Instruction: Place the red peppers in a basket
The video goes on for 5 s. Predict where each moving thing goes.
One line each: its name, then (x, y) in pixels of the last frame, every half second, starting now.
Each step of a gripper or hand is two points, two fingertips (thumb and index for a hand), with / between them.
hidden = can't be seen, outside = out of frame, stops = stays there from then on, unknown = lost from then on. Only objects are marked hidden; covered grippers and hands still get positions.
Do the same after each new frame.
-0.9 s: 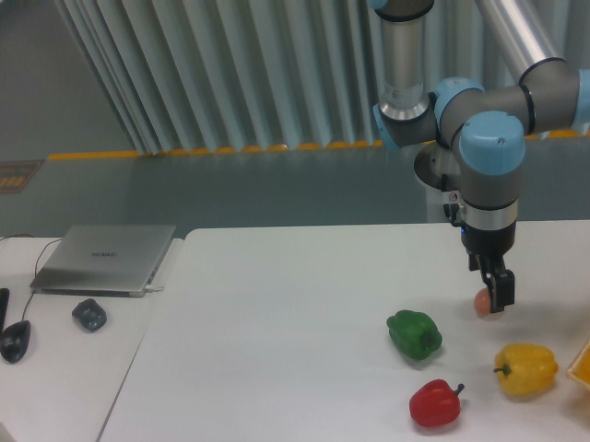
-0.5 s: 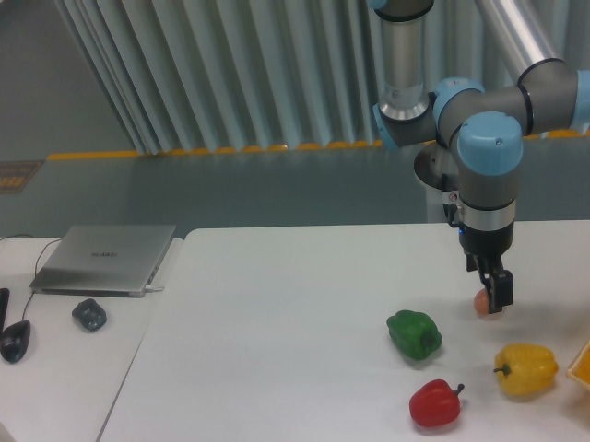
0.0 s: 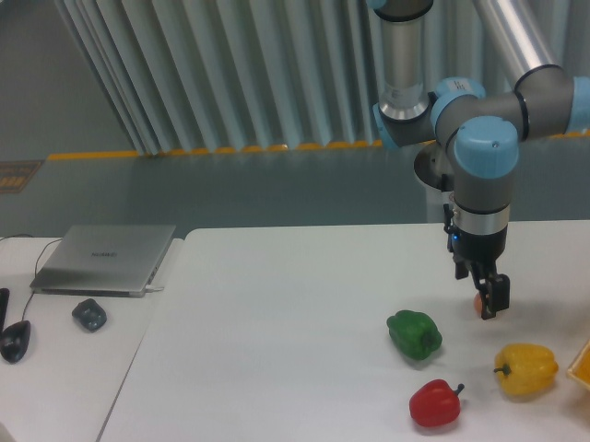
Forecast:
gripper: (487, 314)/(463, 278) (479, 326)/(450, 292) (470, 349)/(429, 324) (449, 376)/(413, 352) (466, 390)/(429, 366) (469, 396)/(431, 372) (459, 400)/(423, 376) (460, 401)/(424, 378) (456, 402)/(420, 380) (458, 403)/(427, 386) (453, 401)/(432, 390)

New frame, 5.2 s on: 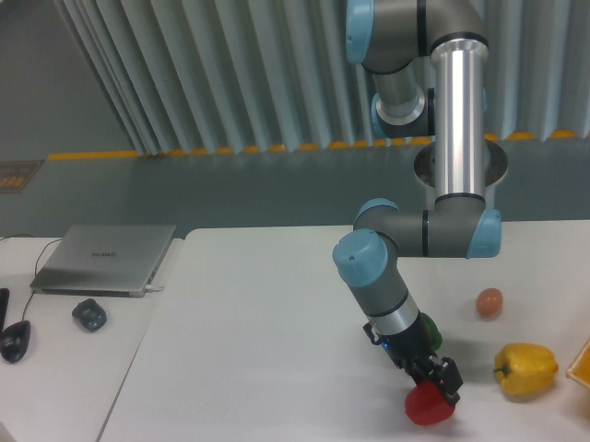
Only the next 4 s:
red bell pepper: (430, 402) (433, 386) (443, 359) (465, 334) (508, 314) hidden hidden hidden hidden
brown egg: (490, 302) (497, 306) (503, 308) (501, 308) hidden hidden (497, 306) stops
human hand: outside outside outside outside outside outside outside (7, 373)/(13, 364) (0, 330)/(4, 315)
gripper: (451, 401)/(433, 392) (452, 387)/(435, 378) (462, 362)/(447, 349) (482, 338)/(468, 321) (522, 323)/(511, 305) outside outside outside outside

